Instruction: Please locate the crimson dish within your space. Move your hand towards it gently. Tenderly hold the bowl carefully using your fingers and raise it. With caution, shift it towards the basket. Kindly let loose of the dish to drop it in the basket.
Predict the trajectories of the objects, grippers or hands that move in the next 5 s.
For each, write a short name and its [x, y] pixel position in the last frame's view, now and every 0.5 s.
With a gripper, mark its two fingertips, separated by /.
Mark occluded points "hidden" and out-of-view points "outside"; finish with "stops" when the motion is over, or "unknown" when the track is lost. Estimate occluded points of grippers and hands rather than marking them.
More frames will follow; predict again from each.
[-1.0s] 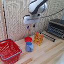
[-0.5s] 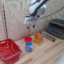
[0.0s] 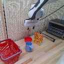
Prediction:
red bowl: [28, 40] [28, 40] [28, 40] [28, 40] [28, 40] [28, 39] [27, 37] [28, 33] [27, 28] [21, 28] [14, 34]
robot gripper: [28, 30]/[33, 29] [27, 33]/[32, 32] [28, 37]/[33, 35] [28, 39]/[33, 38] [28, 40]/[32, 39] [29, 39]/[31, 38] [30, 36]/[31, 36] [31, 32]/[32, 31] [30, 27]/[31, 26] [24, 26]/[26, 26] [18, 32]/[20, 32]

